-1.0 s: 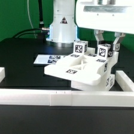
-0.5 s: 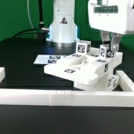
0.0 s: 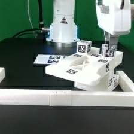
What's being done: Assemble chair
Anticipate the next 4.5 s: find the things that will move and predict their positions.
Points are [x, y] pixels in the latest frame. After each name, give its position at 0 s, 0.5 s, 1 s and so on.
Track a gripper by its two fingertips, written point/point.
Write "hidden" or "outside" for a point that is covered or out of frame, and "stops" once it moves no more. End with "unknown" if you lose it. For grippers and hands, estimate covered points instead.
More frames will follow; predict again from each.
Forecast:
white chair assembly: [89, 68] [89, 68] [89, 68] [89, 68] [89, 68] [89, 68] [90, 68] [89, 65] [85, 67] [78, 72]
white tagged cube nut: [109, 52] [109, 52] [109, 52] [109, 52] [109, 52] [109, 52] [109, 52] [107, 52] [99, 53] [85, 55]
gripper: [110, 48]/[113, 50] [107, 46]/[119, 51] [102, 46]/[124, 49] [96, 49]/[123, 51] [96, 49]/[122, 51] [103, 50]/[115, 50] [105, 50]/[116, 51] [105, 49]/[112, 51] [101, 49]/[111, 52] [103, 29]/[117, 31]

